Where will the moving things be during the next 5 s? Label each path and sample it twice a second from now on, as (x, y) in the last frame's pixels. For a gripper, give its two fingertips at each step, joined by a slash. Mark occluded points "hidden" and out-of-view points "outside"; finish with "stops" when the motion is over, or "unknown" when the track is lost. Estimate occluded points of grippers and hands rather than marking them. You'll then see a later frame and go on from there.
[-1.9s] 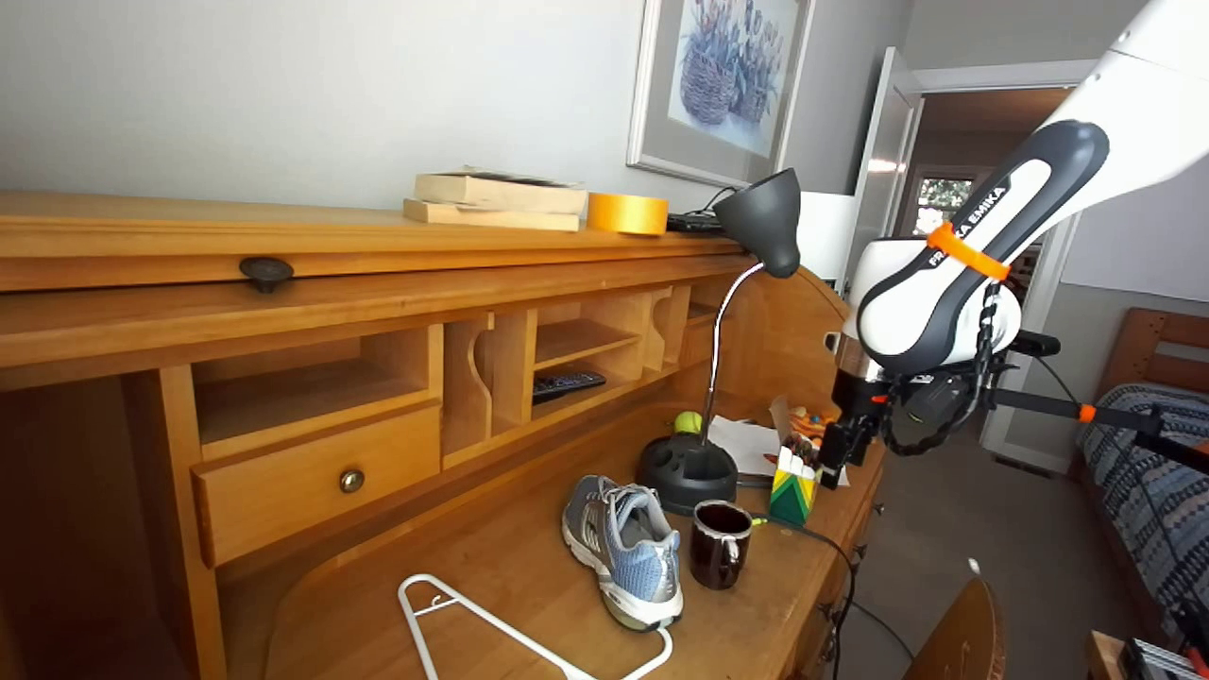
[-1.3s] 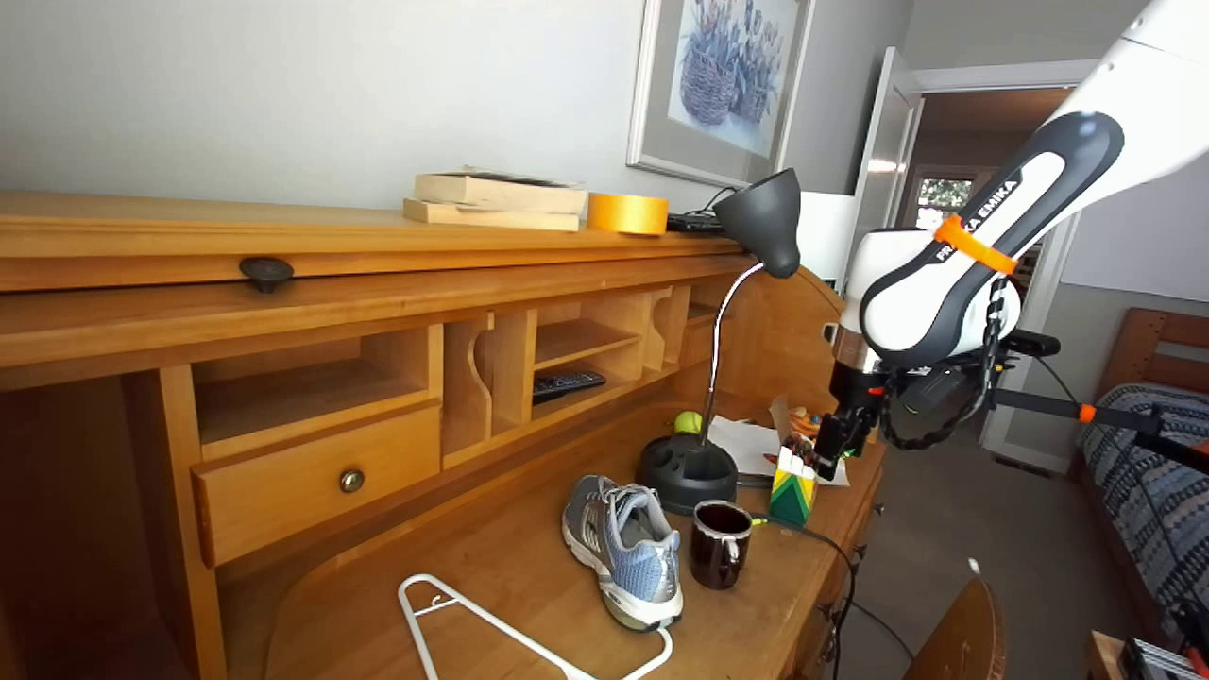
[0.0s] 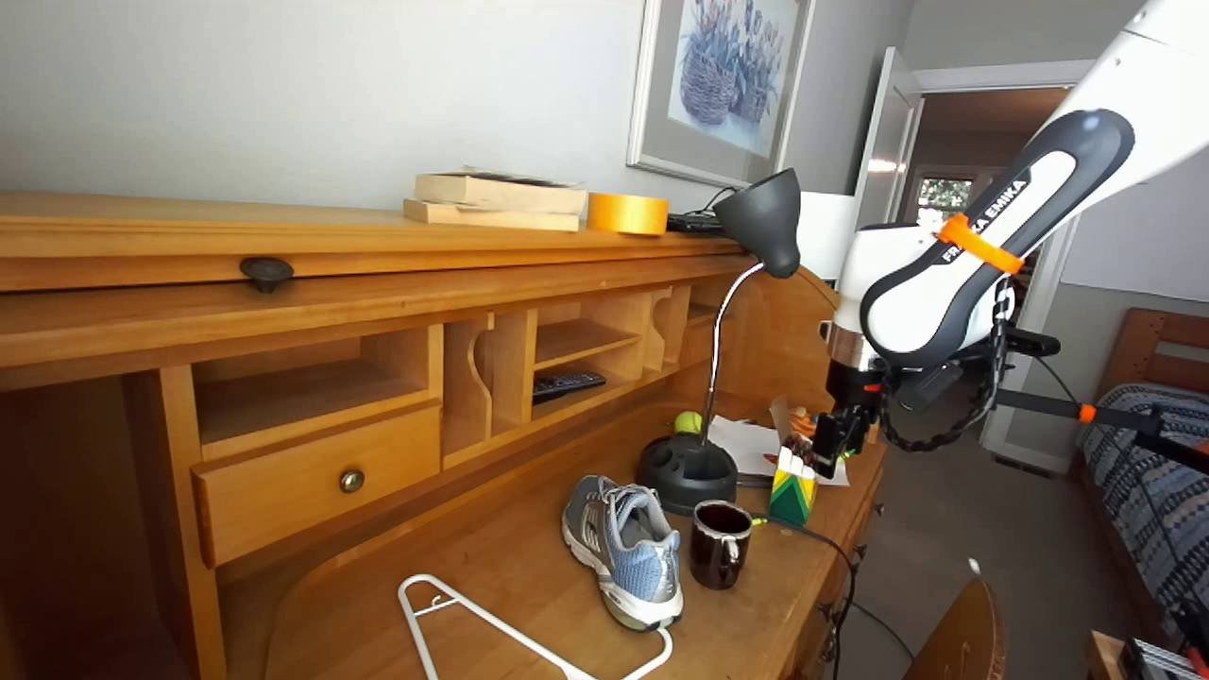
light green crayon: (835, 459) (830, 468) (829, 465) (828, 462) (826, 455) (821, 441) (821, 437) (823, 434) (822, 433) (810, 440) (798, 447)
gripper: (852, 450)/(827, 474) (852, 462)/(841, 474) (853, 465)/(851, 469) (853, 463)/(851, 466) (844, 459)/(842, 461) (835, 455)/(833, 458) (832, 455)/(829, 456) (838, 451)/(836, 452) (839, 453)/(836, 454) (829, 453)/(827, 454) (817, 454)/(815, 454)

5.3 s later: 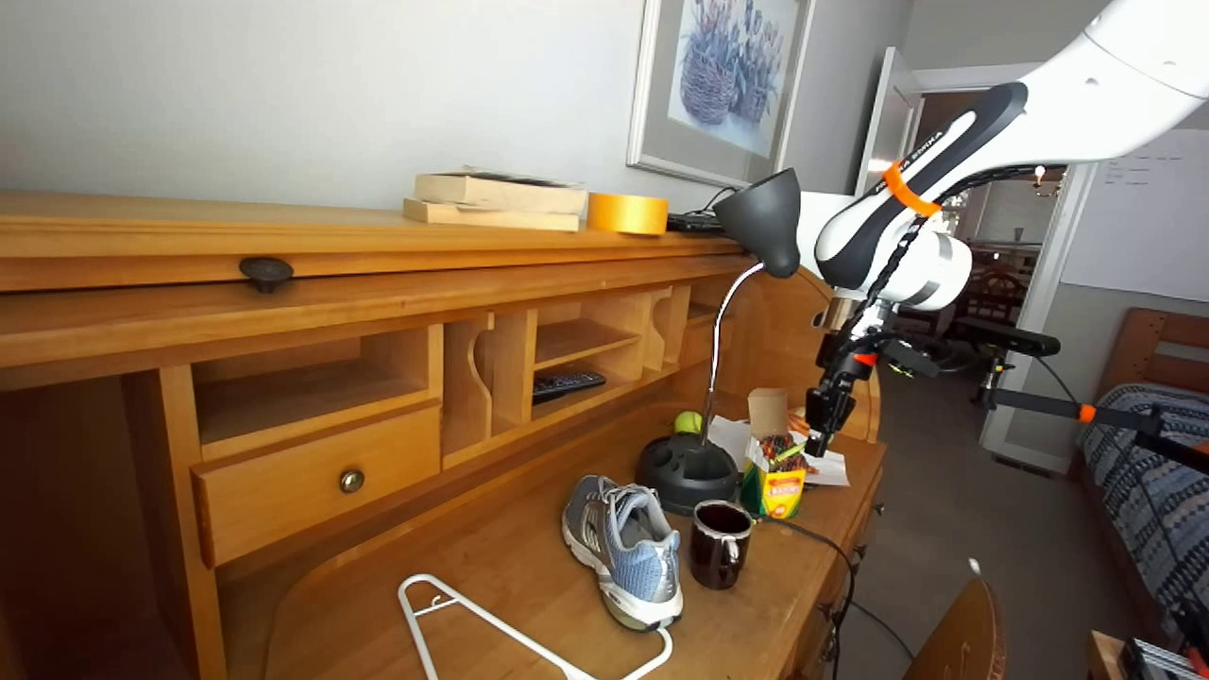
light green crayon: (792, 451) (788, 454) (784, 456) (779, 458) (773, 462) (769, 463) stops
gripper: (817, 455)/(815, 455) (818, 458)/(815, 458) (813, 459)/(811, 459) (803, 463)/(801, 463) (799, 463)/(797, 463) (794, 466)/(791, 466) (788, 467)/(786, 467) (791, 463)/(777, 465) (798, 459)/(773, 463) (800, 461)/(776, 465) (812, 471)/(797, 474)

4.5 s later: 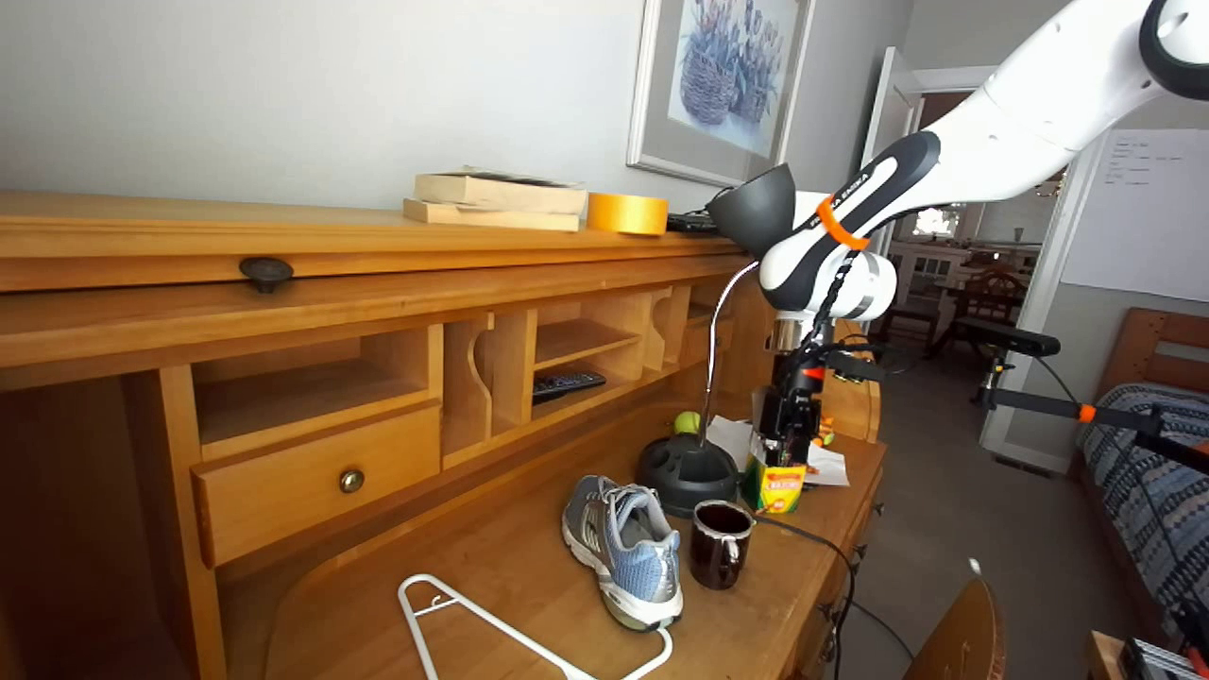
gripper: (801, 462)/(777, 466) (813, 470)/(798, 474) (815, 457)/(814, 457) (810, 447)/(810, 447) (797, 440)/(797, 440) (794, 442)/(794, 442) (791, 443)/(791, 443) (789, 444)/(788, 444) (789, 448)/(789, 448) (784, 449)/(784, 449) (780, 453)/(780, 454)

